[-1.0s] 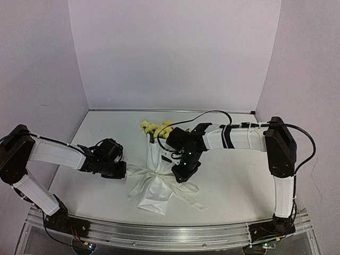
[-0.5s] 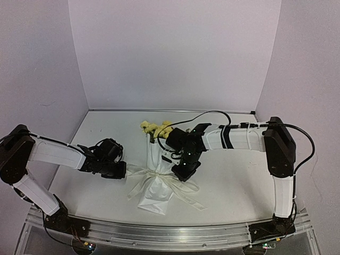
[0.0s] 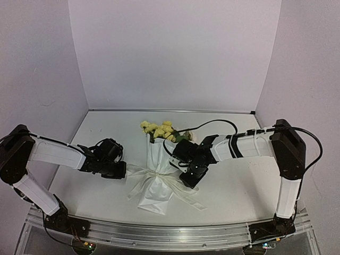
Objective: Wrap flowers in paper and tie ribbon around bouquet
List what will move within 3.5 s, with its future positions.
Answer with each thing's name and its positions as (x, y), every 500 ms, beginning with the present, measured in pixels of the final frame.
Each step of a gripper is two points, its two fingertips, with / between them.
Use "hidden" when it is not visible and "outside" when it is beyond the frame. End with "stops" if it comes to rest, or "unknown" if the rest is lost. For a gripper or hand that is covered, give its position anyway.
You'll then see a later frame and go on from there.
left gripper: (125, 171)/(125, 173) (126, 171)/(126, 173) (127, 171)/(127, 174) (126, 170)/(126, 173) (127, 164)/(127, 167) (133, 142)/(132, 145) (130, 127)/(129, 130) (129, 125)/(128, 128)
right gripper: (187, 185)/(192, 189) (190, 185)/(194, 188) (193, 185)/(197, 188) (196, 184)/(200, 188) (200, 180)/(204, 185) (209, 170)/(213, 176) (229, 168)/(232, 176) (231, 168)/(233, 175)

